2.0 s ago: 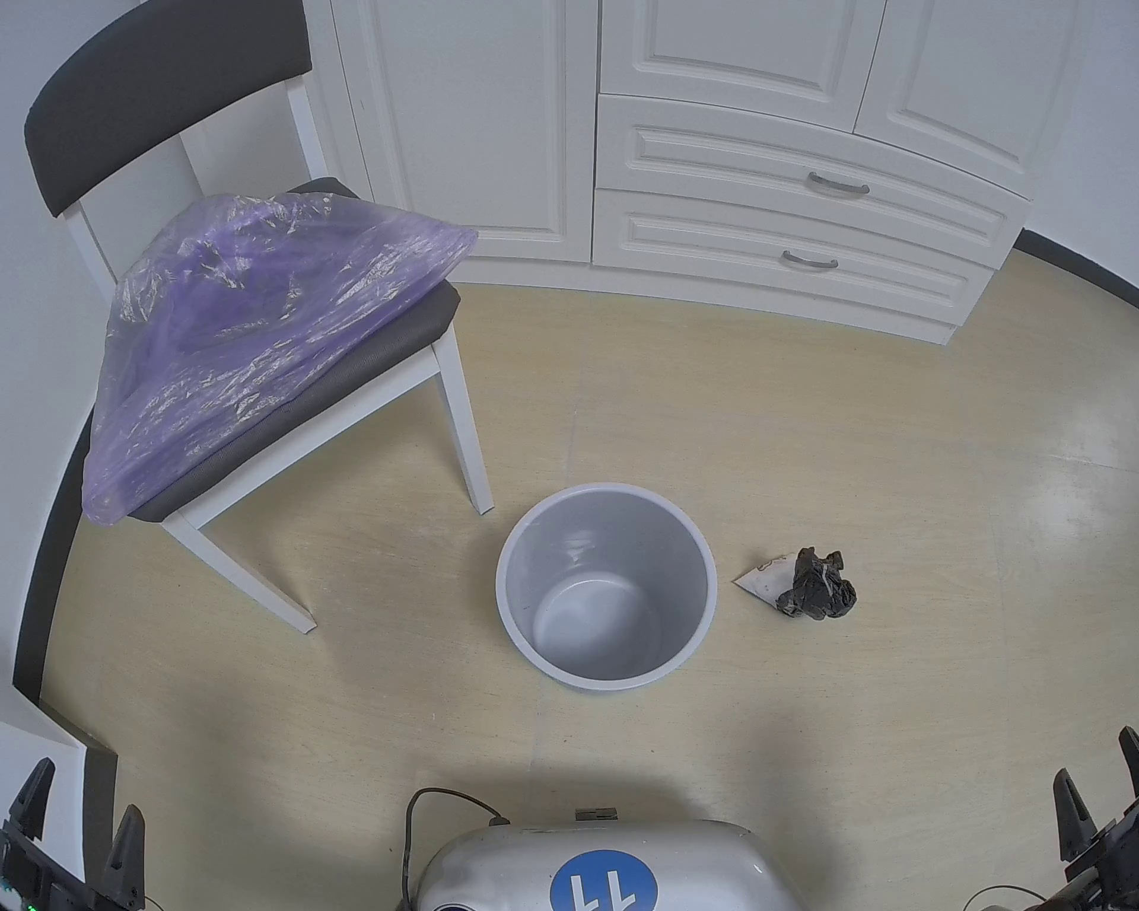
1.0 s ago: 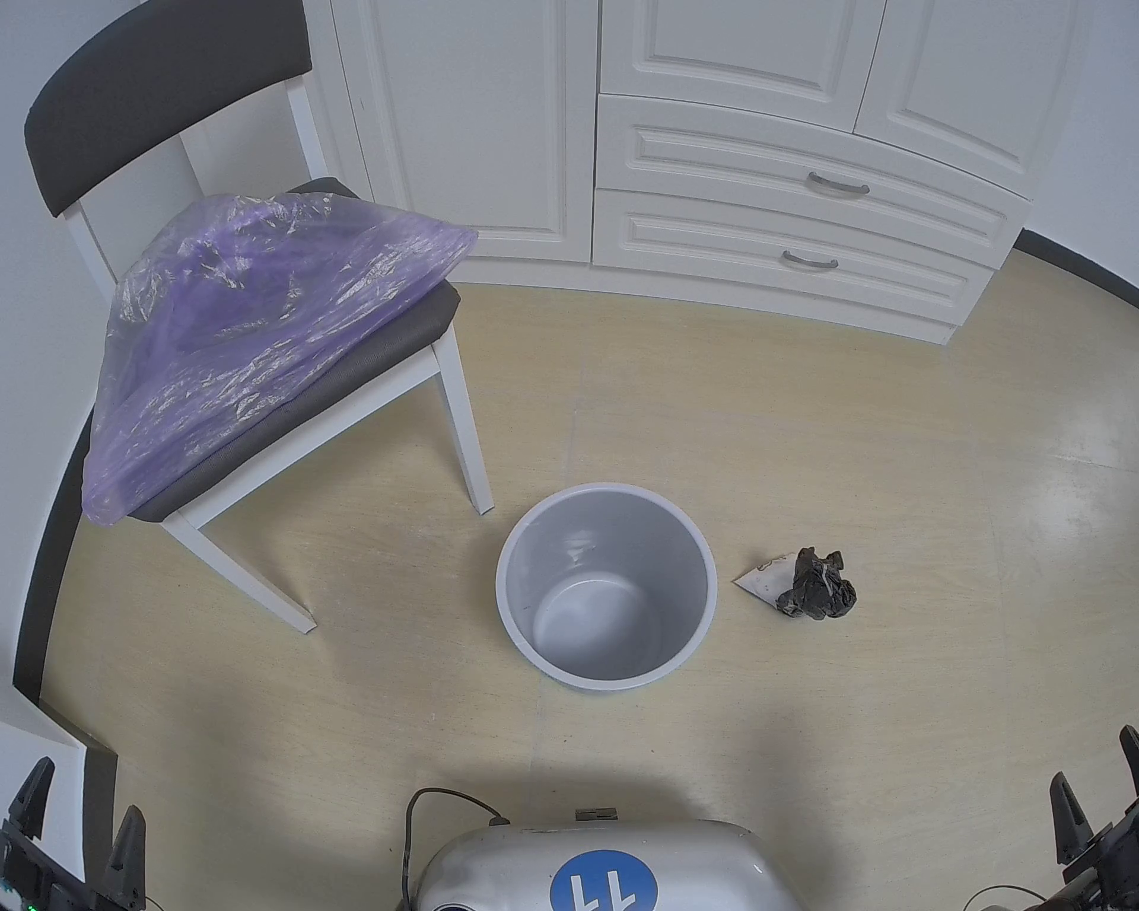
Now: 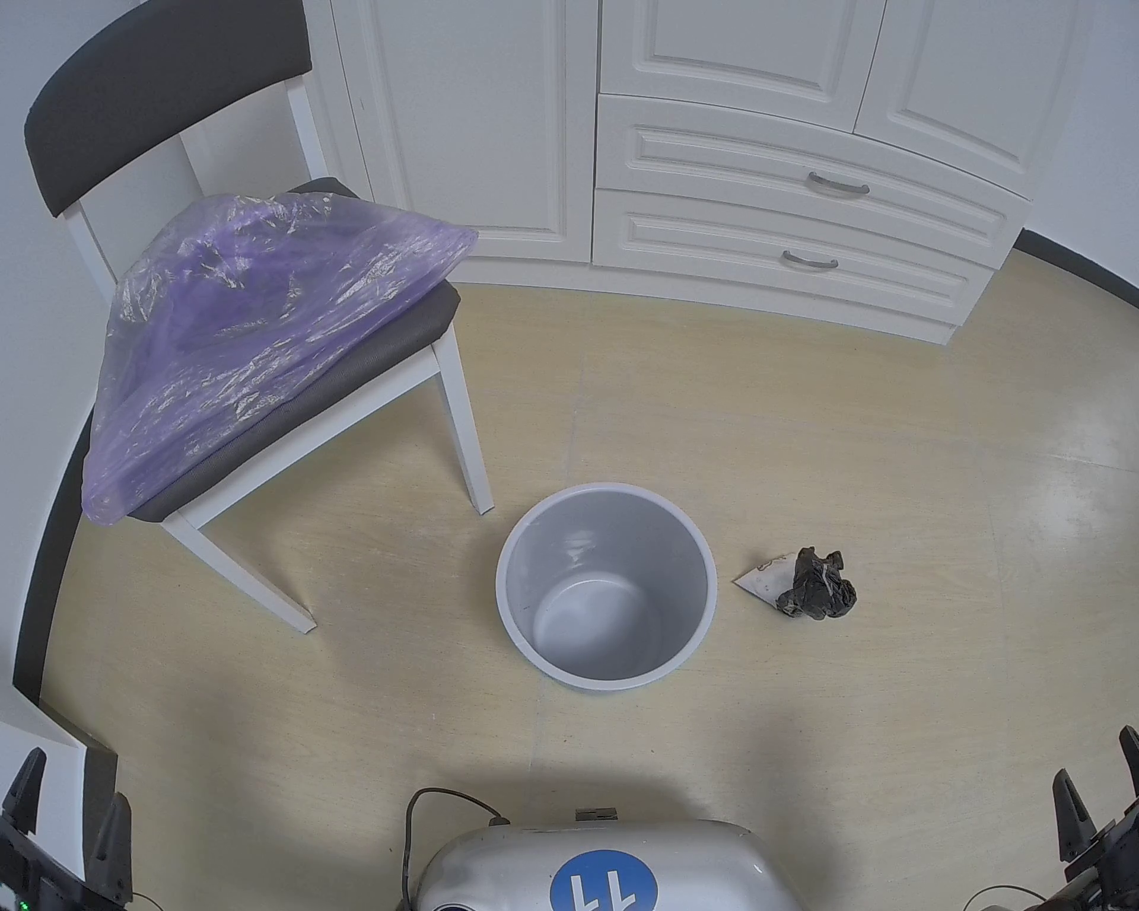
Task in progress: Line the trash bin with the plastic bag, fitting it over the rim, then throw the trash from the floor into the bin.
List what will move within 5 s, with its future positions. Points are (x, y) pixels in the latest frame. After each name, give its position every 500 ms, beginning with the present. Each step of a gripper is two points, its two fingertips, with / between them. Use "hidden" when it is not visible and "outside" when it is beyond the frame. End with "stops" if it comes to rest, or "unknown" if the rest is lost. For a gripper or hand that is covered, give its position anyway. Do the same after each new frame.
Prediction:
robot's left gripper: (43, 753)/(119, 794) (5, 725)/(80, 770) (9, 697)/(85, 745) (19, 604)/(100, 643) (18, 549)/(104, 587) (18, 544)/(101, 571) (8, 523)/(79, 540) (19, 523)/(87, 535) (34, 515)/(98, 521) (32, 500)/(94, 493) (49, 461)/(109, 445)
robot's right gripper: (1061, 774)/(1122, 733) (1069, 767)/(1128, 726) (1129, 707)/outside outside (1095, 340)/outside (1047, 323)/(1105, 378) (1035, 280)/(1095, 350) (1027, 280)/(1088, 353) (1033, 272)/(1092, 347) stops

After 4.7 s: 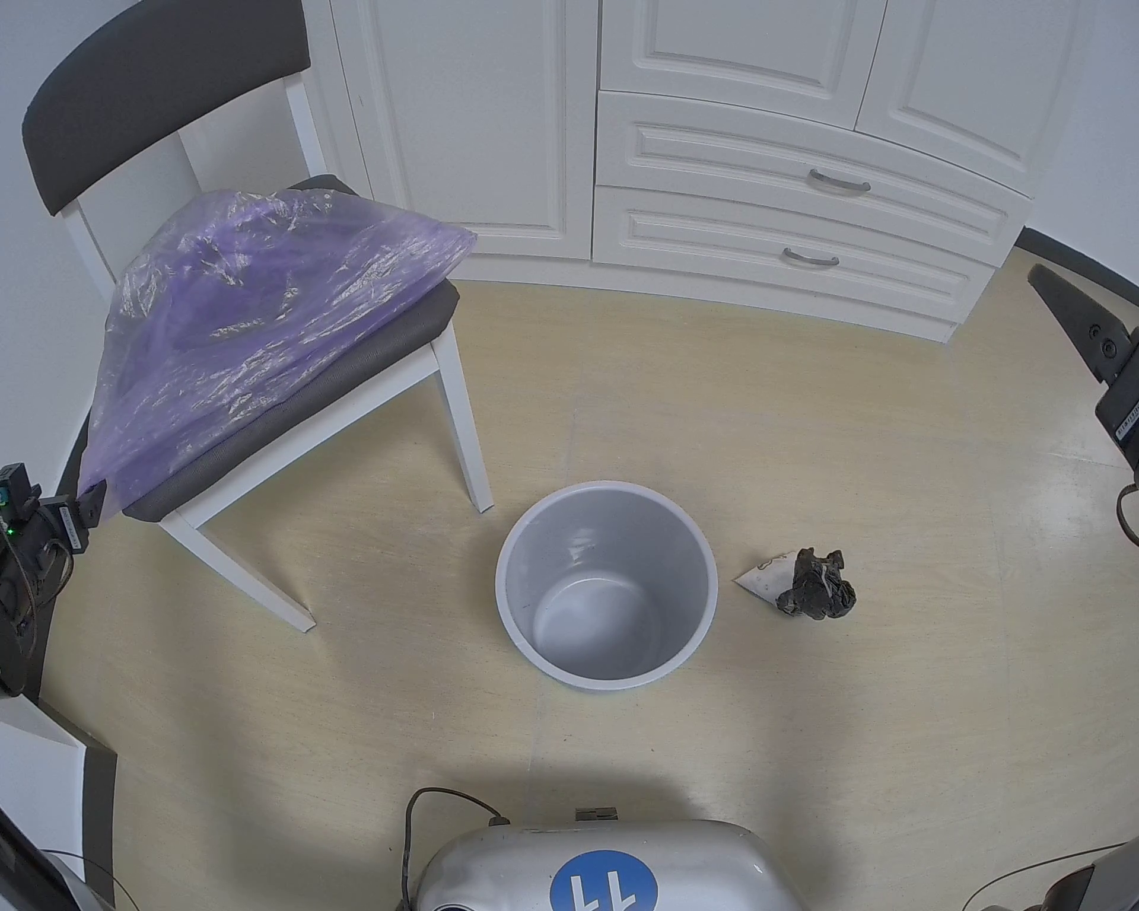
purple plastic bag: (249, 322) (249, 319) (244, 320) (247, 318) (273, 306) (321, 296) (341, 306) (334, 338) (340, 384) (346, 429) (327, 452)
robot's left gripper: (38, 492)/(99, 481) (52, 453)/(112, 437) (77, 452)/(90, 449) (86, 439)/(89, 438) (123, 381)/(127, 380) (198, 277)/(204, 276) (200, 254)/(206, 253) (206, 249)/(213, 248) (205, 245)/(211, 243) (207, 270)/(213, 269) (196, 273)/(202, 272)
robot's right gripper: (1038, 273)/(1095, 349) (1043, 270)/(1097, 346) (1041, 271)/(1096, 346) (982, 140)/(1052, 239) (811, 264)/(919, 315) (804, 319)/(916, 350) (723, 452)/(854, 441) (684, 506)/(818, 482) (645, 562)/(776, 532) (649, 547)/(768, 531) (673, 538)/(781, 530)

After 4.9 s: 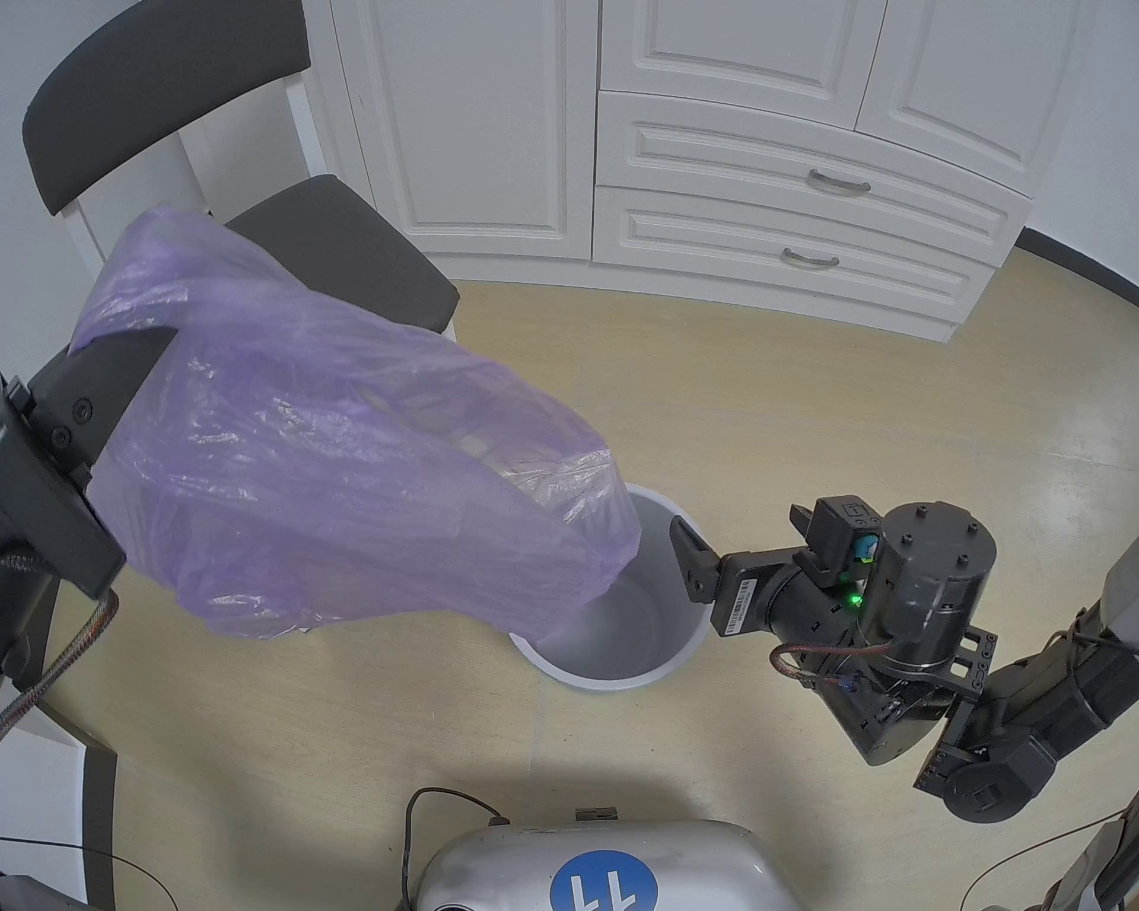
purple plastic bag: (333, 454) (306, 445) (294, 472) (279, 498) (263, 511) (263, 530) (271, 557) (274, 576) (269, 587) (290, 602) (402, 614)
robot's left gripper: (196, 271)/(202, 271) (186, 284)/(191, 284) (145, 286)/(147, 287) (114, 251)/(115, 250) (65, 205)/(63, 203) (39, 223)/(32, 221) (58, 281)/(51, 282) (54, 284)/(47, 286) (53, 293)/(46, 295) (75, 338)/(69, 343) (236, 533)/(241, 544)
robot's right gripper: (679, 524)/(791, 513) (668, 495)/(760, 522) (619, 511)/(714, 538) (587, 581)/(687, 593) (586, 646)/(684, 637) (597, 578)/(679, 577) (622, 607)/(692, 591) (627, 662)/(695, 635) (595, 681)/(665, 653) (643, 638)/(647, 637) (711, 531)/(716, 530)

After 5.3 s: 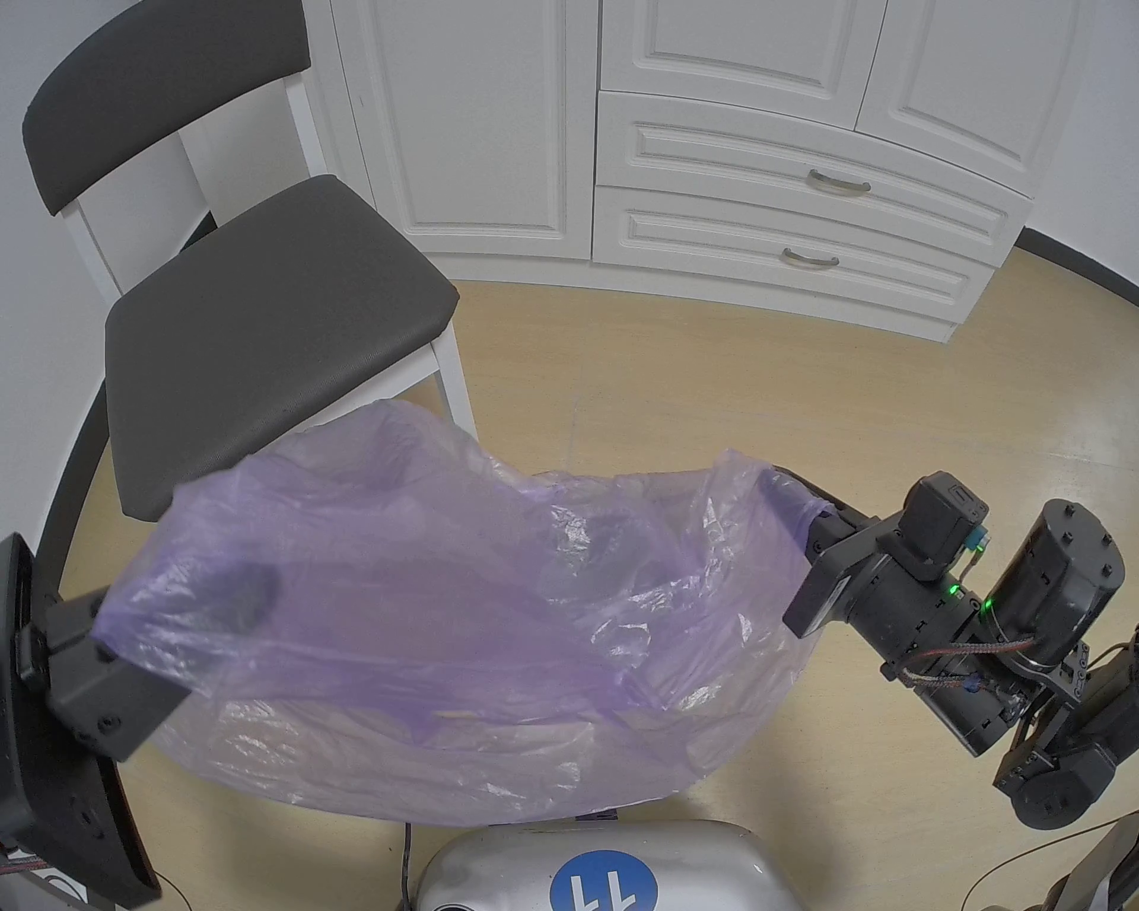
purple plastic bag: (470, 621) (569, 627) (629, 627) (627, 616) (610, 599) (596, 578) (602, 501) (609, 453) (598, 428) (603, 433) (636, 480)
robot's left gripper: (265, 563)/(271, 574) (314, 576)/(322, 585) (326, 582)/(334, 590) (281, 529)/(288, 535) (269, 506)/(276, 511) (243, 514)/(249, 519) (223, 446)/(230, 449) (238, 379)/(244, 379) (193, 361)/(198, 360) (186, 366)/(191, 366) (312, 415)/(319, 417)
robot's right gripper: (767, 479)/(772, 478) (833, 436)/(839, 436) (924, 394)/(931, 393) (947, 462)/(953, 459) (949, 556)/(955, 551) (980, 555)/(986, 551) (999, 470)/(1005, 468) (1002, 375)/(1007, 375) (1019, 384)/(1025, 384) (1031, 400)/(1036, 399) (975, 430)/(981, 429)

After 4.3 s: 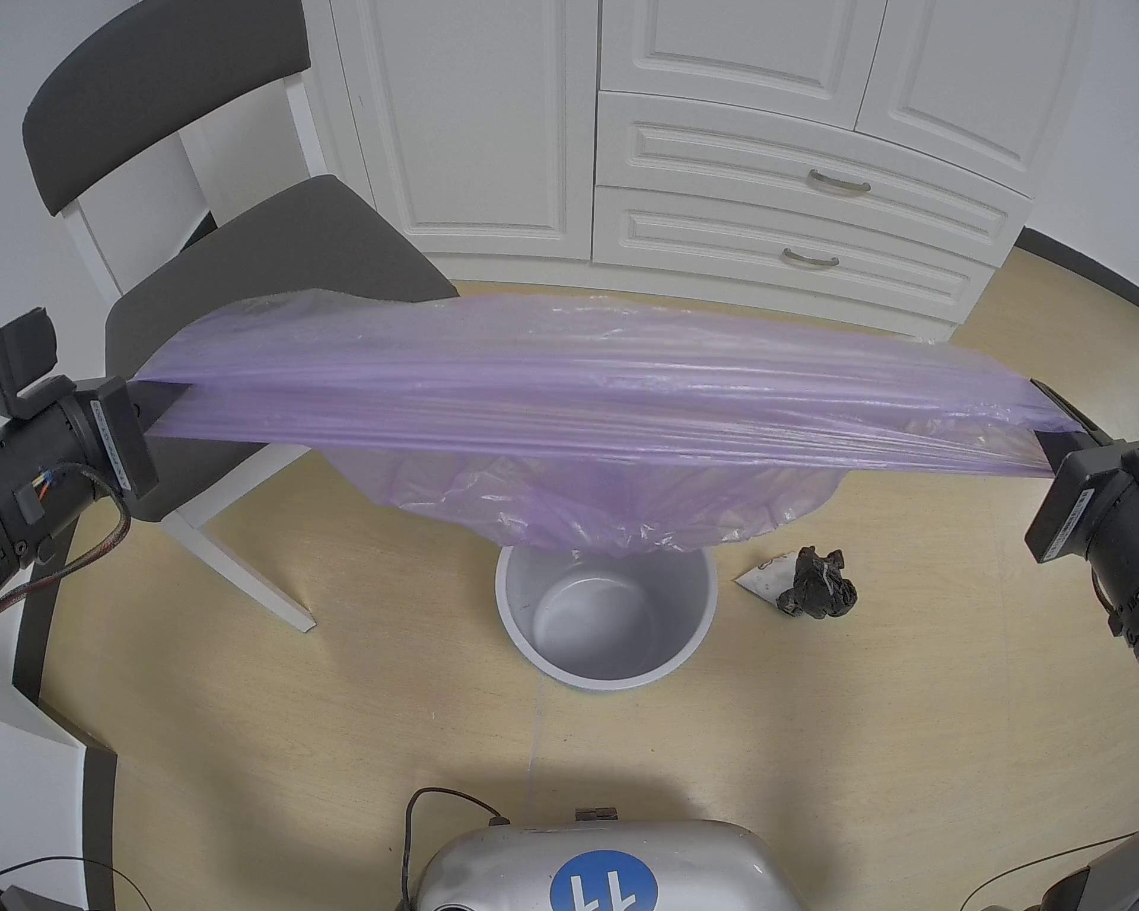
purple plastic bag: (589, 415) (623, 461) (656, 508) (674, 558) (668, 613) (671, 635) (666, 603) (646, 591) (604, 580) (602, 583) (623, 589)
robot's left gripper: (185, 362)/(190, 361) (233, 390)/(239, 391) (438, 420)/(446, 423) (597, 521)/(606, 525) (615, 538)/(624, 541) (614, 519)/(622, 521) (601, 493)/(608, 493) (604, 464)/(611, 462) (593, 473)/(599, 471) (604, 503)/(610, 502) (637, 524)/(643, 523)
robot's right gripper: (1032, 390)/(1037, 390) (1006, 423)/(1012, 422) (895, 446)/(901, 445) (813, 533)/(820, 529) (793, 558)/(799, 556) (789, 600)/(795, 598) (758, 532)/(764, 532) (719, 553)/(724, 554) (675, 572)/(680, 574) (675, 573)/(680, 574) (702, 556)/(707, 557)

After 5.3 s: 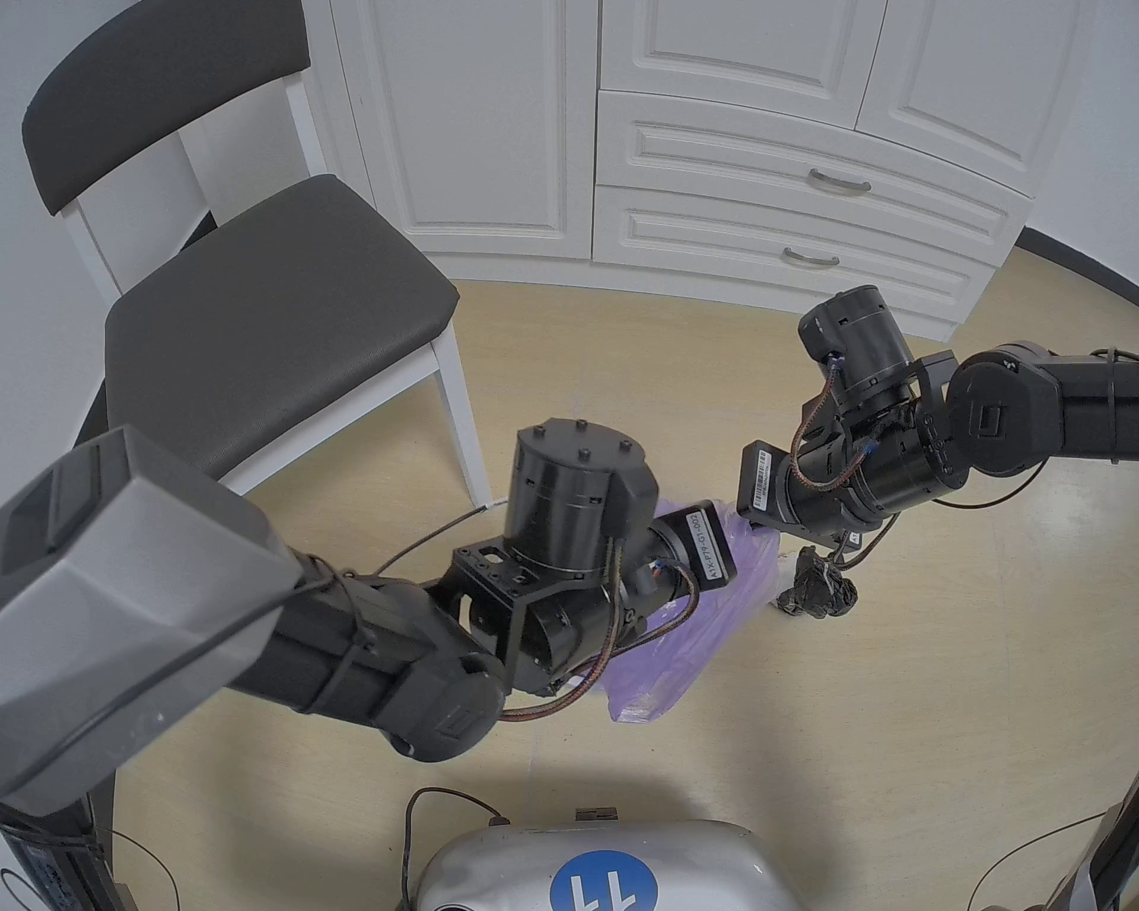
purple plastic bag: (650, 591) (644, 600) (619, 595) (594, 591) (607, 600) (619, 601) (620, 584) (609, 584) (608, 603) stops
robot's left gripper: (704, 526)/(709, 524) (646, 530)/(651, 527) (568, 493)/(572, 491) (558, 479)/(562, 476) (556, 507)/(560, 505) (476, 534)/(481, 535) (432, 536)/(437, 537) (397, 558)/(401, 559) (404, 568)/(408, 569) (394, 605)/(398, 607) (385, 622)/(389, 624)
robot's right gripper: (737, 528)/(741, 529) (718, 538)/(723, 539) (640, 492)/(644, 495) (600, 535)/(603, 538) (666, 520)/(670, 522) (771, 546)/(775, 545) (815, 511)/(818, 509) (819, 576)/(823, 574) (805, 622)/(808, 620) (830, 617)/(834, 616) (839, 649)/(842, 646)

